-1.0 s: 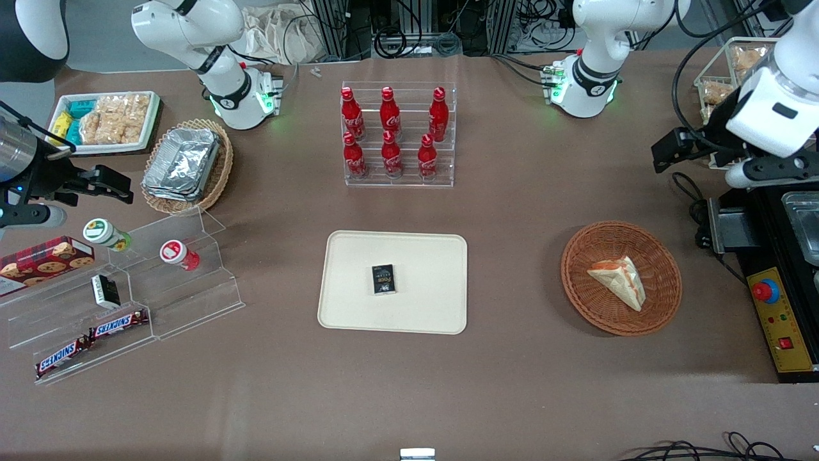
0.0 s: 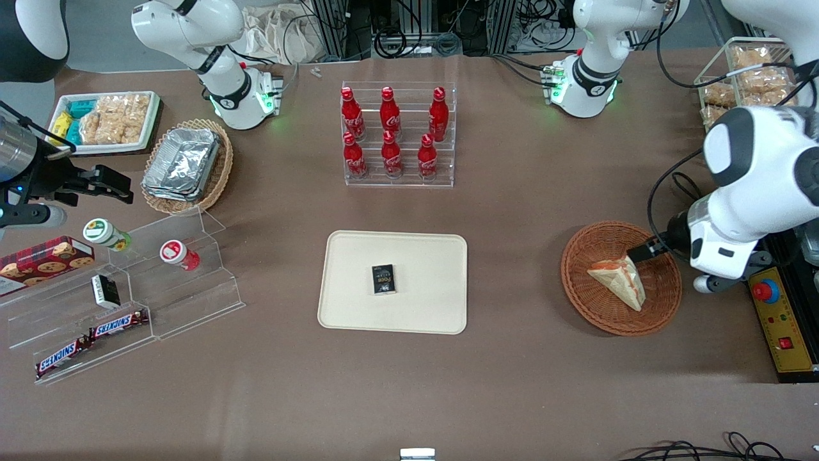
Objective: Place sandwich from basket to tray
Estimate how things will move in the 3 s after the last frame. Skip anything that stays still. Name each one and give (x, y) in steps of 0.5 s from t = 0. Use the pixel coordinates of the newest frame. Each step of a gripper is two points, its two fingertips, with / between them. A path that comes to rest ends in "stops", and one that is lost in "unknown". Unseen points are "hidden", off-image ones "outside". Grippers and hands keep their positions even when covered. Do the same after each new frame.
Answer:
wrapped triangular sandwich: (619, 280) (618, 280) (608, 274) (559, 271) (458, 270) (450, 281) (449, 283)
right gripper: (633, 261)/(628, 252) (610, 284)/(603, 274) (606, 276)/(600, 266) (563, 273)/(553, 266) (467, 278)/(449, 278) (460, 288)/(441, 288) (497, 247)/(483, 239)

